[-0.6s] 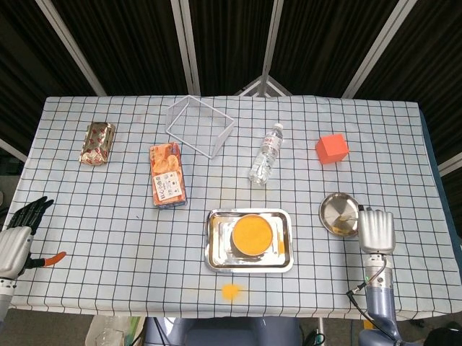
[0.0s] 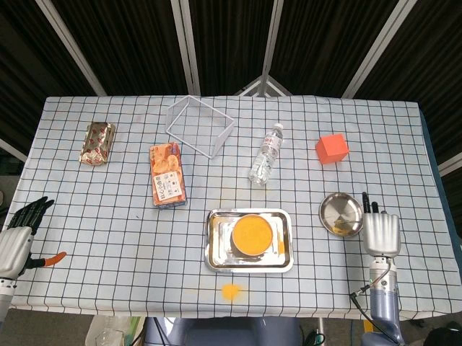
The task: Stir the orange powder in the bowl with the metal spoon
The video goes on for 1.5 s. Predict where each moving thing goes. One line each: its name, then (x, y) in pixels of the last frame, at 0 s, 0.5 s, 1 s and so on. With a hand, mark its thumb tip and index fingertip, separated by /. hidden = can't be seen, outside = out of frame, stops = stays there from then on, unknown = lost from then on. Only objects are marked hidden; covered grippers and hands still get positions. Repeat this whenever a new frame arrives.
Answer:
right robot hand: (368, 223)/(365, 193) (375, 226)/(370, 190) (381, 235)/(380, 197) (385, 262)/(380, 223)

